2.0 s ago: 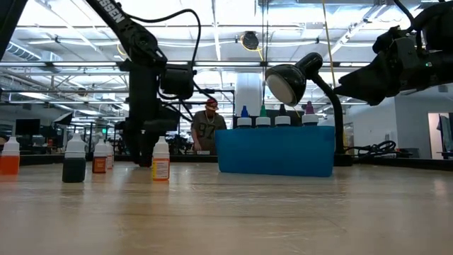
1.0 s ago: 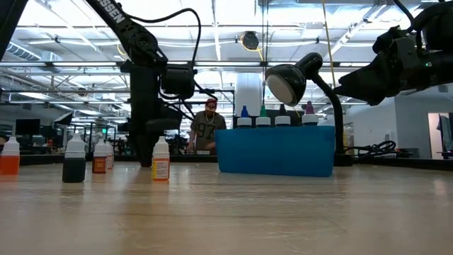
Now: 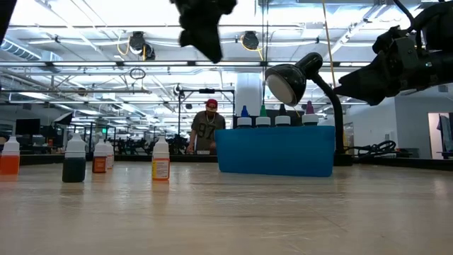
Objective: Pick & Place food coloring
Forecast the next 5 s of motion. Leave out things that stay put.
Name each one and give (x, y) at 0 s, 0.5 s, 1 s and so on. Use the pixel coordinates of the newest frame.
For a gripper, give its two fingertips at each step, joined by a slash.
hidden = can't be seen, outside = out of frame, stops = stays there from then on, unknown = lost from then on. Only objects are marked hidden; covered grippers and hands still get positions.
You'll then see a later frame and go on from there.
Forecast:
robot's left gripper: (221, 63)/(223, 61) (243, 122)/(245, 122) (241, 152)/(243, 152) (238, 160)/(240, 160) (237, 160)/(241, 161) (238, 150)/(245, 149) (228, 116)/(233, 116) (206, 99)/(211, 101) (166, 54)/(177, 57) (124, 122)/(136, 122) (103, 145)/(117, 146)

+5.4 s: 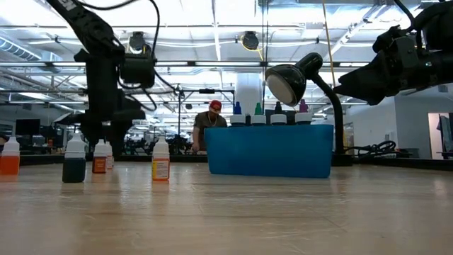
robot's left gripper: (104, 158)/(119, 159) (106, 167)/(120, 169) (107, 168)/(117, 169) (122, 151)/(125, 151) (213, 44)/(215, 41) (260, 56)/(261, 53) (270, 109)/(272, 108) (258, 141)/(260, 141) (258, 146)/(260, 146) (256, 147)/(258, 147) (249, 131)/(250, 131)

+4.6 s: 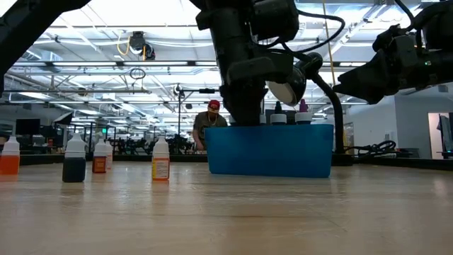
robot's left gripper: (252, 144)/(254, 143) (247, 131)/(248, 130) (230, 133)/(232, 133) (229, 141)/(231, 141) (227, 153)/(228, 153) (225, 154)/(229, 153) (229, 97)/(234, 92) (180, 100)/(185, 101) (154, 136)/(166, 135) (154, 158)/(166, 156) (155, 169)/(166, 170)

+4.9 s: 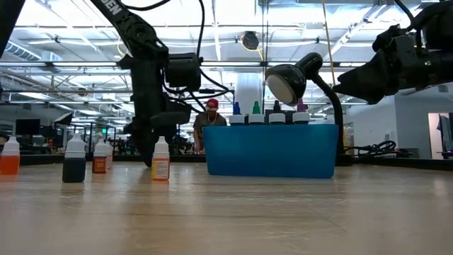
robot's left gripper: (154, 171)/(166, 172) (155, 168)/(163, 169) (162, 165)/(164, 165) (223, 86)/(226, 84) (273, 114)/(274, 113) (255, 145)/(257, 145) (247, 156)/(249, 157) (248, 156)/(252, 157) (242, 91)/(245, 86) (185, 111)/(186, 109) (169, 147)/(164, 149)

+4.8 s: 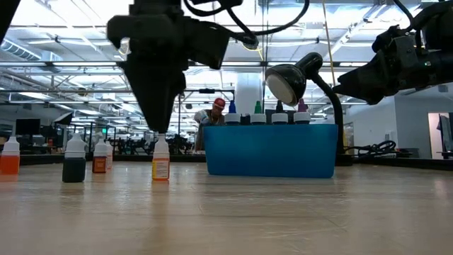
orange dropper bottle with yellow label: (161, 159) (161, 159) (161, 159) (161, 159) (159, 159) (142, 164) (126, 169) (111, 174) (103, 174) (97, 174) (97, 174)
robot's left gripper: (163, 134)/(158, 133) (158, 164)/(151, 168) (166, 177)/(160, 180) (170, 175)/(164, 179) (176, 154)/(172, 156) (189, 148)/(187, 149) (192, 147)/(187, 149) (163, 151)/(154, 148) (116, 127)/(102, 124) (90, 147)/(74, 148) (83, 176)/(67, 182)

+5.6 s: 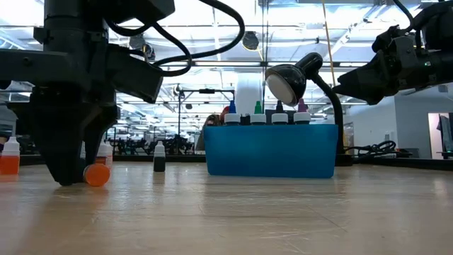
orange dropper bottle with yellow label: (97, 174) (97, 174) (99, 175) (103, 176) (107, 176) (109, 177) stops
dark green dropper bottle: (74, 159) (73, 159) (96, 138) (154, 85) (200, 43) hidden hidden hidden hidden hidden hidden
robot's left gripper: (83, 183)/(67, 189) (68, 185)/(63, 187) (70, 185)/(65, 187) (135, 110)/(133, 108) (223, 67)/(223, 65) (282, 106)/(282, 106) (293, 135)/(294, 135) (287, 153)/(287, 153) (287, 156)/(287, 157) (288, 156)/(288, 158) (298, 105)/(300, 104)

